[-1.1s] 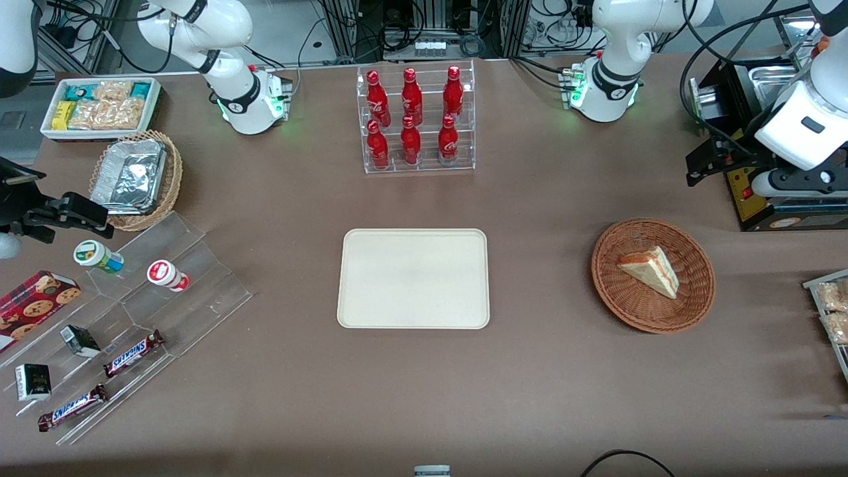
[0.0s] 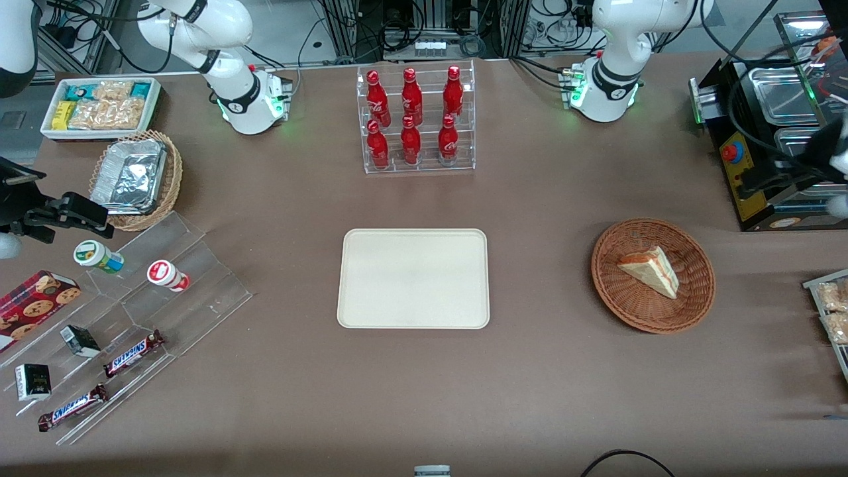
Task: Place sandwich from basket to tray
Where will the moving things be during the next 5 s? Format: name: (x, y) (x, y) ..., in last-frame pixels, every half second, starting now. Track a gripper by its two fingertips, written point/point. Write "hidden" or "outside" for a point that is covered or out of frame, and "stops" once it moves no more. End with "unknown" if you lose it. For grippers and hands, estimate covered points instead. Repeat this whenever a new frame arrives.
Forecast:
triangular sandwich: (651, 270) (651, 270) (651, 270) (651, 270) (651, 270) (651, 270) (632, 271) (603, 273) (539, 275) (478, 276) (463, 276)
gripper: (741, 194)/(795, 186) (757, 217)/(804, 201) (734, 240)/(768, 215) (698, 266)/(717, 235) (671, 278)/(685, 247) (644, 281)/(658, 252) (643, 267)/(651, 255) (612, 264)/(624, 257) (531, 259)/(541, 257) (472, 264)/(484, 263) (458, 264)/(470, 264)

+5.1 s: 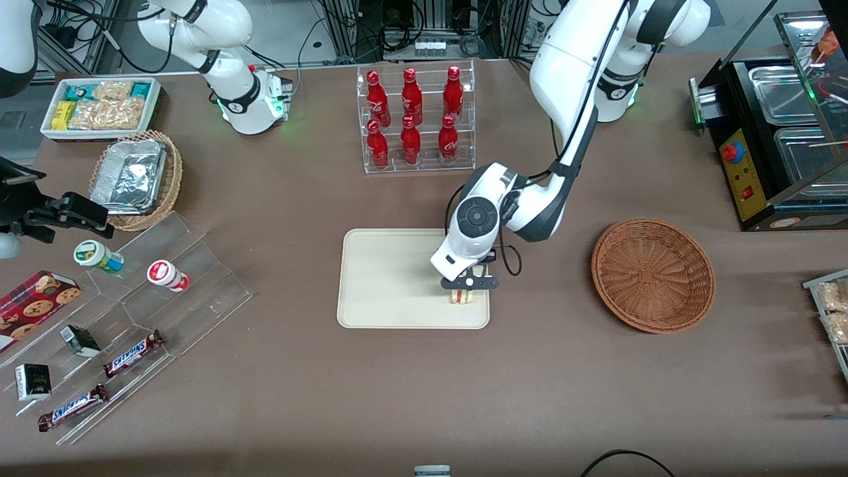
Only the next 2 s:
gripper: (458, 264)/(470, 264) (449, 269)/(477, 268) (521, 268)/(563, 260) (645, 259)/(690, 247) (718, 199)/(768, 188)

